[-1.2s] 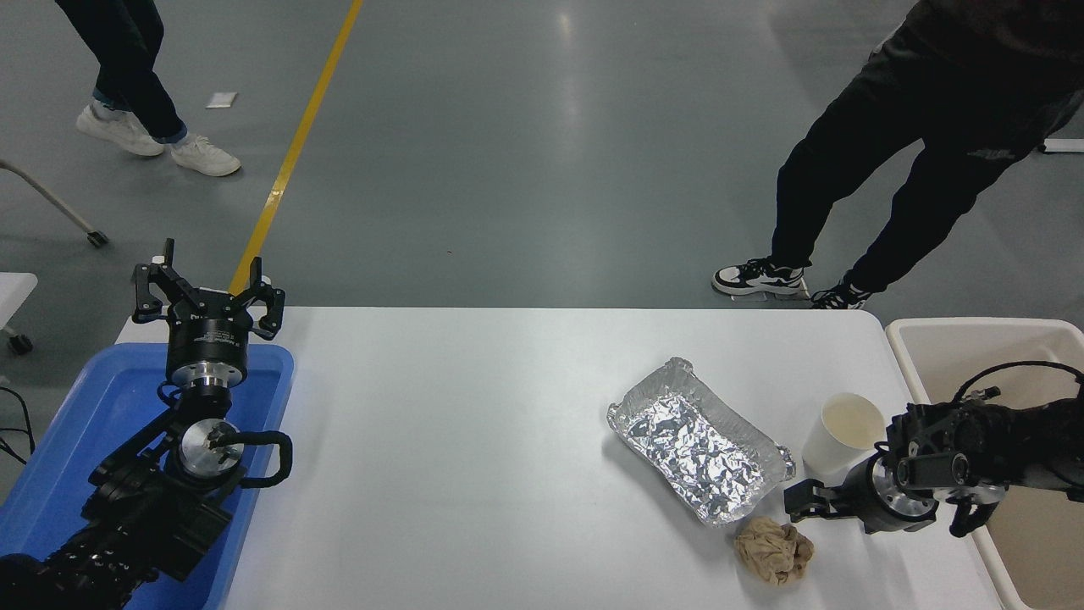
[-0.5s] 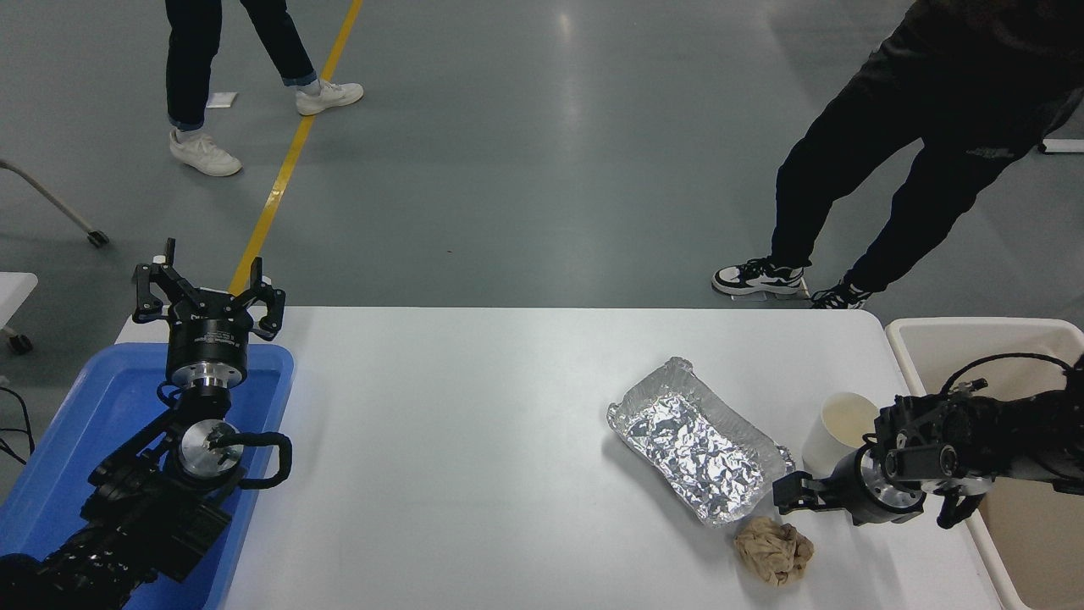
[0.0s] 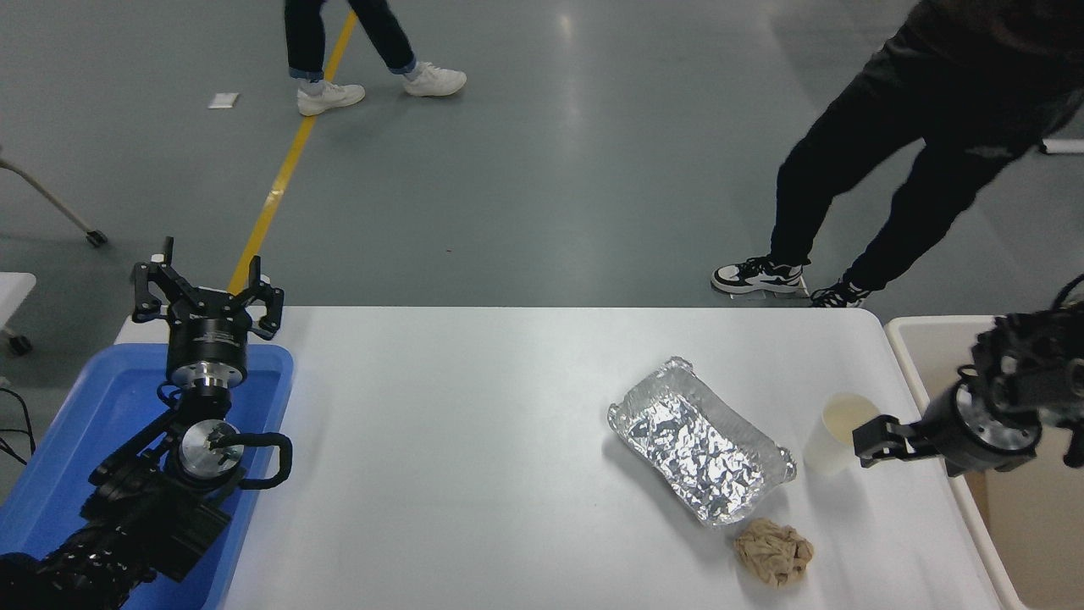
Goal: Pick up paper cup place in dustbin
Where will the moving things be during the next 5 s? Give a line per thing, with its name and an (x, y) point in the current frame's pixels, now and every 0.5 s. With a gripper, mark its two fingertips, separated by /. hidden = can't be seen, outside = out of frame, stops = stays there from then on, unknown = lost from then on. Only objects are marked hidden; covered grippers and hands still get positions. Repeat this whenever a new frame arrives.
white paper cup: (842, 434) (842, 434) (842, 434) (842, 434) (842, 434) (842, 434) (841, 433) (844, 417) (859, 381) (912, 295) (954, 234)
robot's right gripper: (872, 459)/(954, 467) (926, 354)/(1029, 363) (852, 292)/(952, 290) (804, 338)/(883, 326) (815, 399)/(885, 385) (846, 416)/(915, 401) (861, 422)/(881, 418) (860, 419)/(860, 419) (886, 376)/(886, 376) (951, 252)/(951, 252) (1044, 219)/(1044, 219)

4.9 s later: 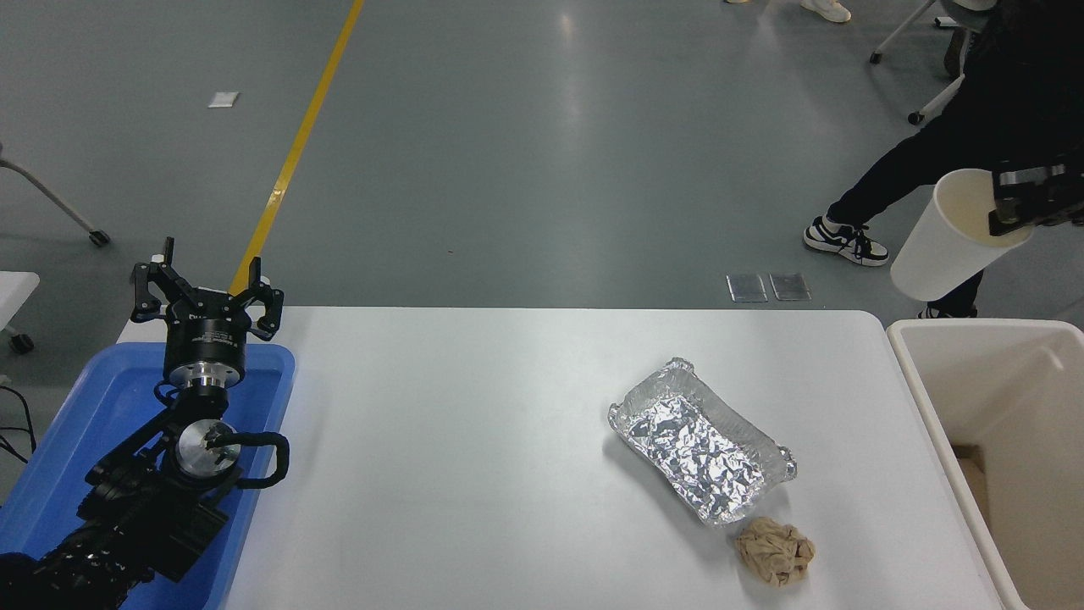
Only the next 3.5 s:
white paper cup: (954, 234) hidden hidden (1047, 451) hidden hidden hidden hidden
robot's right gripper: (1007, 223)/(1007, 223) outside outside outside (1028, 421)/outside (1000, 300)/outside (843, 327)/(930, 324) unknown

